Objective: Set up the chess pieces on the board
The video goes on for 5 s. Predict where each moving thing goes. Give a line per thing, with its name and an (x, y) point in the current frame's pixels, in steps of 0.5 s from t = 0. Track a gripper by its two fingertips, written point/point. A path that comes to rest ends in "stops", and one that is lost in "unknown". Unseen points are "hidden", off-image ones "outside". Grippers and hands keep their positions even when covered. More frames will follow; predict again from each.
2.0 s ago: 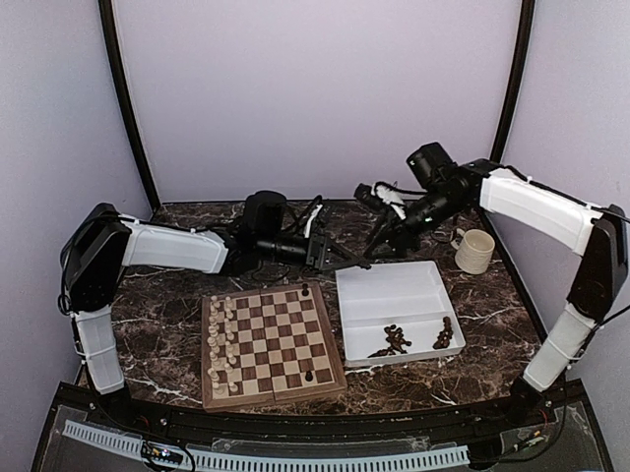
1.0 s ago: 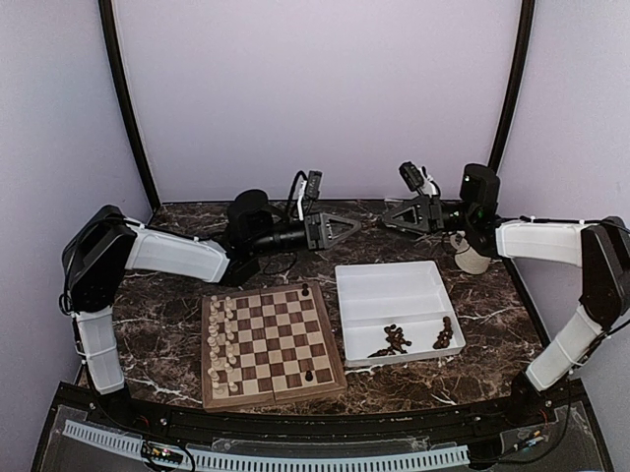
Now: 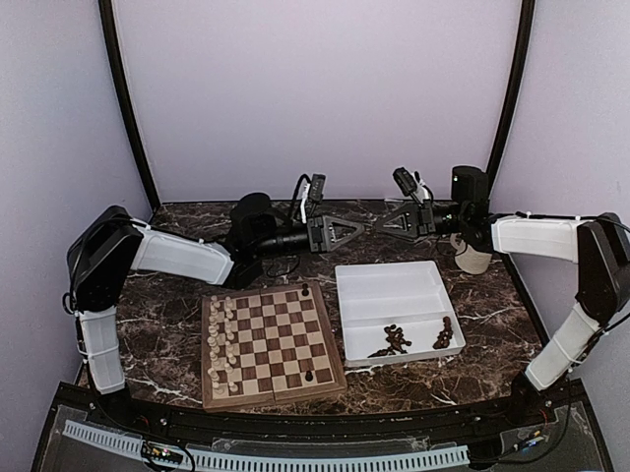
tall dark chess piece: (370, 226) (358, 213) (326, 251) (309, 295) (311, 324) (311, 325) (311, 325) (309, 327) (310, 331) (313, 335) (314, 335)
robot's left gripper: (362, 230)/(363, 230) (332, 220)/(351, 221) (227, 199)/(259, 196) (203, 195)/(240, 197) (199, 201)/(236, 206) (183, 203)/(218, 206) stops
robot's right gripper: (375, 227)/(375, 229) (368, 208)/(368, 208) (333, 245)/(334, 242) (312, 290)/(312, 286) (312, 321)/(311, 316) (311, 325)/(309, 321) (313, 324)/(311, 320) (308, 325)/(306, 320) (310, 329)/(308, 325) (313, 334)/(311, 330) (316, 336)/(311, 326)

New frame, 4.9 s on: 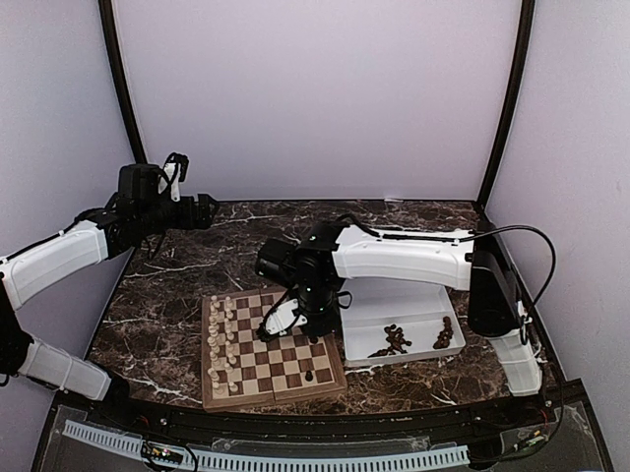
robot's left gripper: (184, 204)/(218, 205) (184, 204)/(218, 205) (184, 204)/(218, 205) (186, 204)/(219, 206) (201, 207)/(225, 210) (255, 207)/(272, 214) (265, 202)/(282, 207) (267, 203)/(283, 207) (289, 223)/(304, 229) (333, 276)/(345, 286) (330, 268)/(344, 279)
robot's right gripper: (315, 335)/(311, 327) (317, 336)/(312, 324) (318, 335)/(312, 323) (321, 341)/(312, 322) (367, 292)/(363, 275) (408, 322)/(409, 311) (400, 334)/(401, 323) (396, 340)/(395, 329) (399, 336)/(398, 328) (393, 327)/(393, 316) (395, 339)/(395, 329)

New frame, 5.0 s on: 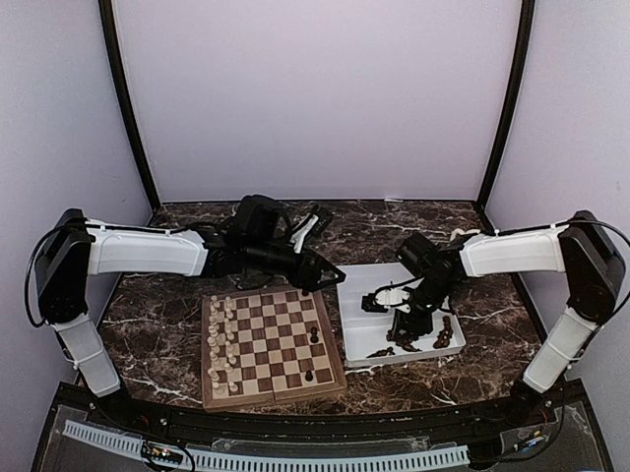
small dark chess piece: (394, 336) (393, 324) (388, 293) (380, 271) (376, 267) (373, 268) (361, 270) (332, 275) (303, 280) (288, 286) (293, 289)
robot's left gripper: (330, 268)/(344, 278) (329, 266)/(344, 276) (348, 266)/(358, 275) (364, 274)/(364, 278) (370, 272)/(367, 272) (368, 271)/(367, 271) (366, 270)/(365, 270) (351, 260)/(351, 259) (301, 249)/(303, 251) (286, 281)/(289, 284) (293, 286)/(295, 289)
robot's right gripper: (395, 339)/(395, 329) (395, 331)/(395, 326) (392, 297)/(392, 293) (382, 264)/(381, 260) (378, 273)/(377, 269) (376, 276)/(375, 271) (374, 274)/(373, 270) (386, 280)/(385, 267) (402, 309)/(404, 296) (397, 314)/(399, 300) (395, 318)/(397, 304)

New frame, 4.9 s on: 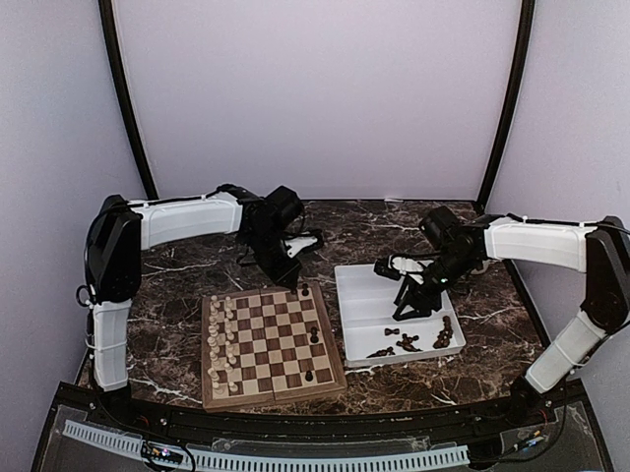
small dark chess piece: (392, 331) (392, 331) (392, 330) (392, 330) (392, 330) (392, 330) (391, 331) (389, 331) (390, 336) (393, 345) (394, 348)
robot's left gripper: (292, 285)/(295, 288) (291, 287)/(294, 290) (292, 291)/(296, 295) (289, 285)/(300, 298) (293, 229)/(313, 248) (299, 231)/(325, 246) (303, 230)/(328, 243) (308, 237)/(332, 248) (311, 254)/(333, 264) stops
robot's right gripper: (396, 318)/(397, 303) (395, 320)/(396, 305) (394, 322)/(396, 307) (394, 322)/(396, 308) (400, 313)/(403, 300) (397, 326)/(399, 313) (395, 333)/(397, 321) (394, 333)/(395, 323) (396, 335)/(396, 326) (395, 337)/(394, 325) (396, 340)/(394, 327)

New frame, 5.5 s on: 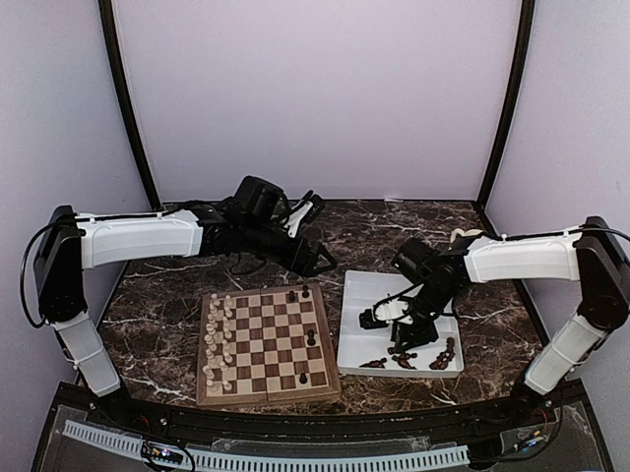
small dark chess piece: (395, 350) (395, 348) (395, 345) (395, 343) (395, 343) (381, 317) (362, 289) (358, 285) (358, 284) (353, 262) (355, 211)
robot's left gripper: (314, 255)/(335, 266) (314, 255)/(335, 266) (314, 270)/(333, 283) (319, 264)/(337, 275) (318, 263)/(336, 274) (315, 262)/(335, 274) (332, 270)/(347, 280) (346, 282)/(356, 287) (357, 285)/(359, 286) (350, 266)/(352, 267) (346, 208)/(349, 210)
robot's right gripper: (397, 351)/(394, 340) (396, 351)/(395, 341) (389, 333)/(388, 326) (398, 345)/(397, 337) (398, 349)/(398, 340) (393, 335)/(393, 330) (365, 293)/(365, 288) (363, 290)/(363, 285) (363, 290)/(363, 285) (383, 243)/(394, 217) (382, 213)/(380, 216)

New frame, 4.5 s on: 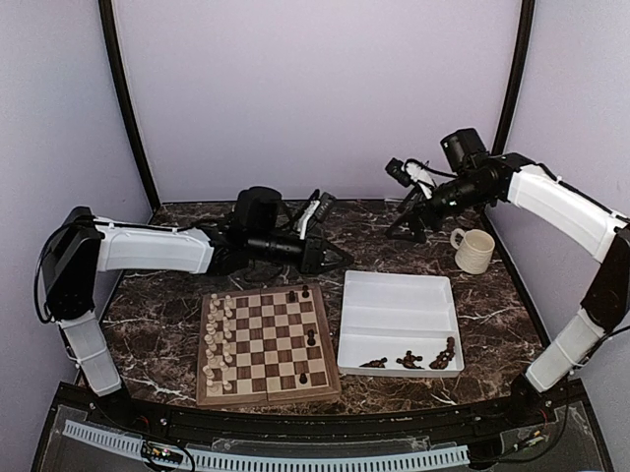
small dark chess piece: (352, 261) (355, 207) (367, 209) (364, 225) (349, 249) (334, 274) (326, 316) (322, 372) (319, 378) stops
robot's left gripper: (349, 260)/(352, 262) (346, 207)/(349, 210) (362, 210)/(366, 212) (365, 213)/(368, 216) (360, 209)/(370, 216) (280, 171)/(307, 185) (226, 209)/(256, 226) (195, 181)/(231, 196) stops
robot's right gripper: (386, 235)/(398, 211) (382, 213)/(378, 216) (375, 210)/(369, 216) (373, 212)/(368, 217) (372, 213)/(370, 215) (347, 234)/(348, 231) (330, 333)/(329, 327) (324, 374)/(322, 369) (321, 380)/(319, 375) (320, 378)/(318, 372) (319, 381)/(315, 371)

